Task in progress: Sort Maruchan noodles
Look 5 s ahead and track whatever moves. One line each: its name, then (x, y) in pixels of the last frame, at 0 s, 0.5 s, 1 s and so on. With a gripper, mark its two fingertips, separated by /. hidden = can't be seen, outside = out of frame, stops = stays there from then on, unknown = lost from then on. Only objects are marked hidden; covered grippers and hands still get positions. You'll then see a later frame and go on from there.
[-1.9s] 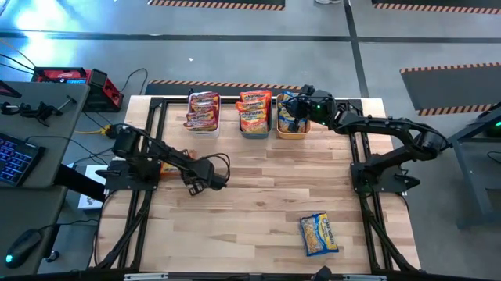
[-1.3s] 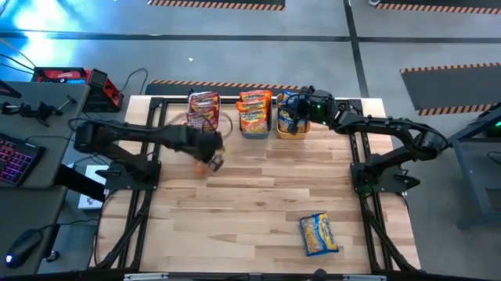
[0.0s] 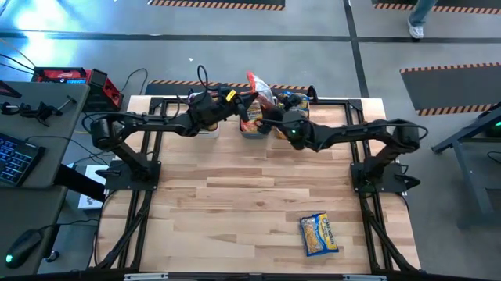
orange Maruchan noodle packet: (261, 91) (260, 89) (259, 90) (259, 91) (266, 94) (276, 101) (277, 103) stops
robot's left gripper: (258, 93)/(258, 93) (258, 92)/(258, 92) (258, 94)/(258, 94) (259, 96)/(260, 98) (251, 96)/(253, 101) (239, 107)/(239, 107) (240, 107)/(244, 111) (240, 108)/(244, 113) (240, 109)/(245, 114) (242, 114)/(245, 117) (244, 113)/(244, 113)
robot's right gripper: (261, 105)/(272, 94) (259, 97)/(268, 89) (261, 95)/(264, 91) (263, 94)/(264, 92) (265, 93)/(266, 91) (278, 101)/(278, 99) (284, 105)/(284, 104) (284, 107)/(284, 106) stops

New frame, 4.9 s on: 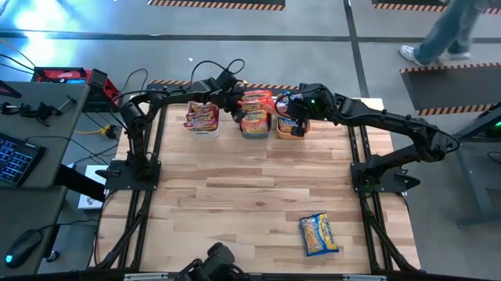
orange Maruchan noodle packet: (276, 106) (276, 107) (276, 108) (276, 108) (262, 103) (256, 107) (254, 111) stops
robot's left gripper: (244, 113)/(244, 113) (243, 114)/(244, 115) (241, 113)/(244, 118) (242, 116)/(242, 116) (247, 104)/(247, 104) (248, 100)/(248, 100) (248, 101)/(248, 101) (250, 104)/(250, 104) (247, 110)/(247, 110) (246, 113)/(247, 113) (246, 112)/(247, 117)
robot's right gripper: (283, 110)/(284, 108) (283, 111)/(283, 110) (283, 111)/(283, 110) (283, 112)/(283, 110) (275, 117)/(275, 115) (261, 120)/(261, 118) (260, 125)/(260, 123) (260, 126)/(260, 119) (259, 124)/(260, 115) (258, 123)/(259, 113) (260, 115)/(261, 107)

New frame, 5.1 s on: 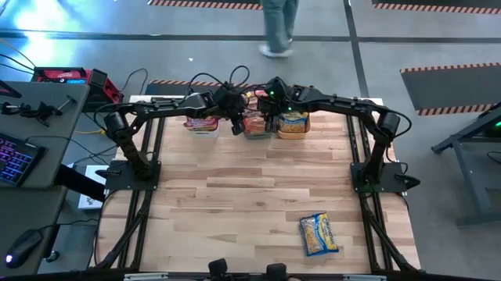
blue Maruchan noodle packet: (319, 234) (319, 234) (319, 234) (319, 234) (319, 234) (319, 234) (319, 234) (311, 225) (303, 212) (299, 189) (299, 184)
robot's left gripper: (245, 112)/(246, 116) (236, 112)/(237, 114) (236, 122)/(237, 124) (236, 122)/(237, 124) (238, 121)/(238, 122) (241, 127)/(242, 129) (242, 126)/(242, 128) (242, 126)/(242, 128) (242, 126)/(242, 128) (251, 140)/(251, 142) (276, 162)/(276, 167)
robot's right gripper: (260, 116)/(260, 109) (261, 115)/(261, 114) (267, 136)/(267, 136) (260, 132)/(260, 132) (271, 152)/(271, 152) (310, 205)/(310, 205) (323, 232)/(323, 232) (321, 232)/(321, 232) (306, 208)/(306, 208) (301, 189)/(301, 189) (310, 190)/(310, 190)

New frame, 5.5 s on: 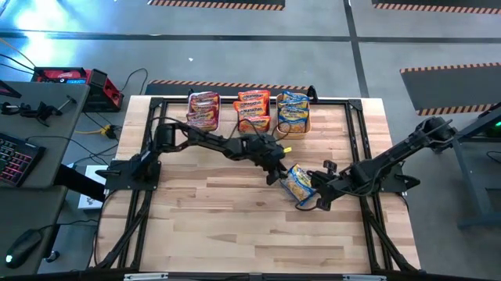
robot's left gripper: (287, 171)/(287, 176) (288, 175)/(288, 181) stops
robot's right gripper: (311, 187)/(311, 187) (328, 192)/(328, 192) (327, 191)/(327, 191) (312, 193)/(313, 192) (309, 186)/(315, 184) (313, 183)/(319, 181) (313, 180)/(318, 178) (316, 180)/(321, 179) (310, 182)/(314, 181) (307, 182)/(311, 183) (304, 182)/(308, 183)

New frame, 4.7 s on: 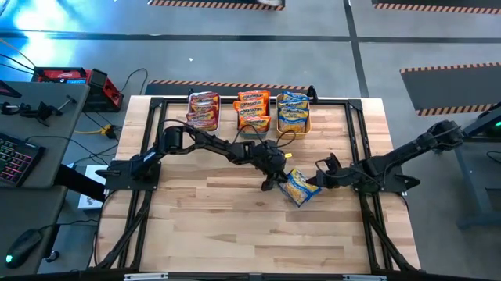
blue Maruchan noodle packet: (299, 188) (298, 187) (296, 186) (288, 180) (288, 176) stops
robot's left gripper: (287, 179)/(287, 181) (288, 178)/(287, 180) (288, 170)/(287, 173) (272, 156)/(271, 160) (254, 155)/(253, 158) (254, 170)/(254, 173) (255, 168)/(254, 171) (255, 164)/(255, 167) (255, 165)/(256, 168) (261, 169)/(262, 173) (267, 171)/(269, 174)
robot's right gripper: (305, 182)/(310, 182) (303, 182)/(307, 182) (302, 181)/(303, 181) (292, 168)/(292, 167) (300, 162)/(301, 160) (288, 166)/(293, 157) (284, 172)/(285, 168) (283, 167)/(283, 166) (287, 161)/(287, 160) (299, 170)/(302, 165) (299, 171)/(301, 167)

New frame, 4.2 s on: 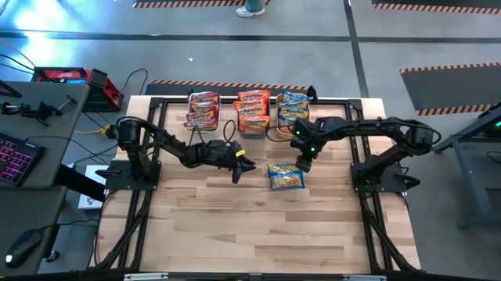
blue Maruchan noodle packet: (286, 176) (285, 176) (285, 176) (284, 177) (285, 177) (286, 178) (286, 177) (285, 176) (285, 176) (284, 172) (282, 166)
robot's left gripper: (255, 165)/(256, 168) (268, 169)/(269, 172) (262, 170)/(264, 174) (268, 168)/(269, 174) (273, 172)/(273, 178) (275, 173)/(275, 179) (275, 176)/(275, 176) (278, 165)/(278, 165) (280, 164)/(280, 164) stops
robot's right gripper: (296, 166)/(298, 163) (296, 169)/(299, 164) (298, 170)/(301, 166) (296, 167)/(298, 163) (294, 166)/(296, 162) (294, 165)/(296, 160) (294, 164)/(296, 160) (294, 164)/(296, 158) (290, 167)/(289, 156) (288, 174)/(287, 166) (285, 168)/(285, 166)

